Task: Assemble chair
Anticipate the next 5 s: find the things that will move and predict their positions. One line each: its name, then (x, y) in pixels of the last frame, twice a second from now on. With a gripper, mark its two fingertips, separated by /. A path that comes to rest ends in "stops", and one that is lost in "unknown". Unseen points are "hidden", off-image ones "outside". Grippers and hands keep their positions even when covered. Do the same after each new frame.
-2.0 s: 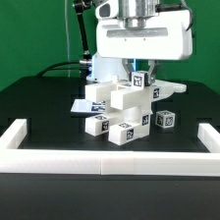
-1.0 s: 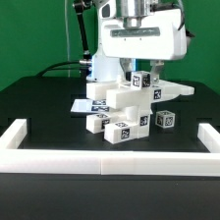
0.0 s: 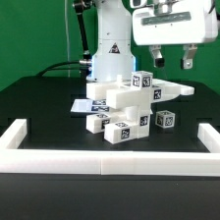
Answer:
white chair assembly: (131, 107) (131, 107) (131, 107) (131, 107) (131, 107) (122, 109) (110, 111) (103, 112) (97, 114) stops
white tagged cube nut: (142, 80) (142, 80) (142, 80) (142, 80) (142, 80) (133, 81) (121, 83) (114, 84) (107, 85) stops
gripper: (159, 67)/(182, 69) (183, 73)/(206, 76) (189, 75)/(210, 78) (191, 84)/(212, 89) (179, 86)/(201, 91) (167, 87)/(190, 92) (157, 87)/(180, 92) (147, 90)/(171, 95) (147, 89)/(171, 94) (152, 89)/(176, 93) (154, 97)/(178, 103)

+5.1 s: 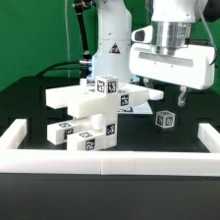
white tagged cube nut: (165, 119) (165, 119) (165, 119) (164, 118) (172, 99) (175, 74) (151, 69) (131, 65) (126, 65) (113, 66) (98, 67)
gripper: (154, 99)/(177, 105) (153, 109)/(176, 117) (154, 114)/(173, 122) (159, 117)/(170, 121) (169, 102)/(180, 105) (168, 71)/(180, 72) (149, 70)/(161, 70) (123, 63)/(136, 63) (120, 65)/(134, 65) (89, 62)/(103, 63) (87, 62)/(101, 63)

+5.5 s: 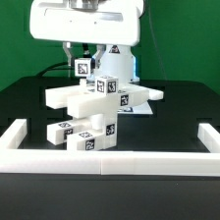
white tagged cube nut: (107, 85) (107, 85) (107, 85) (107, 85) (106, 85) (102, 85) stops
white tagged cube nut: (83, 67) (83, 71) (83, 71) (84, 71) (83, 72) (82, 75) (81, 76) (81, 76) (81, 76) (82, 76) (84, 76)
gripper: (75, 67)/(90, 69) (75, 70)/(90, 72) (76, 70)/(90, 72) (76, 70)/(91, 72) (75, 72)/(89, 73) (74, 75)/(88, 76) (73, 74)/(88, 76) (73, 74)/(88, 76) (74, 74)/(88, 77) (76, 74)/(88, 77) (80, 75)/(87, 77)

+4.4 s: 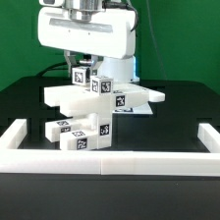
white tagged cube nut: (81, 76) (83, 76) (86, 76) stops
gripper: (76, 74)/(88, 77) (79, 75)/(87, 77) (83, 75)/(88, 78) (81, 74)/(94, 80) (77, 74)/(101, 79) (75, 75)/(107, 78) (70, 75)/(104, 77) (76, 76)/(96, 76) (79, 76)/(93, 76) (79, 76)/(93, 77) (82, 76)/(93, 78)

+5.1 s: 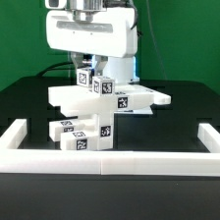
white chair assembly: (98, 113) (98, 114) (98, 114) (98, 114) (98, 114) (99, 114) (111, 110) (121, 110) (122, 110) (125, 110) (126, 110)
white tagged cube nut: (104, 86) (103, 87) (102, 87) (101, 87) (101, 87) (102, 87) (130, 88) (144, 89) (145, 89) (148, 90) (149, 89)
white tagged cube nut: (86, 77) (87, 78) (87, 78) (88, 77) (89, 77) (89, 78) (115, 81) (128, 81) (129, 81) (132, 81) (132, 81)
gripper: (83, 76)/(93, 78) (85, 76)/(90, 78) (88, 76)/(87, 78) (92, 77)/(85, 78) (94, 76)/(87, 81) (87, 76)/(94, 81) (82, 77)/(103, 81) (78, 77)/(106, 80) (91, 70)/(119, 72) (103, 69)/(132, 71) (108, 72)/(137, 75)

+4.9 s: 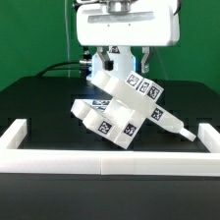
white chair assembly: (128, 110) (119, 108) (108, 107) (107, 108) (104, 110) (101, 112) (99, 114) stops
white tagged cube nut: (150, 90) (145, 86) (134, 85) (132, 85) (126, 85) (120, 86) (116, 86) stops
white tagged cube nut: (134, 81) (120, 79) (106, 78) (103, 79) (96, 79) (89, 80) (84, 80) stops
gripper: (110, 70)/(139, 72) (97, 75)/(125, 78) (86, 75)/(115, 78) (85, 76)/(113, 80) (79, 80)/(107, 84) (67, 86)/(95, 92) (57, 88)/(84, 96) (69, 73)/(96, 77) (70, 71)/(98, 75) (65, 67)/(96, 67) (64, 70)/(98, 70)

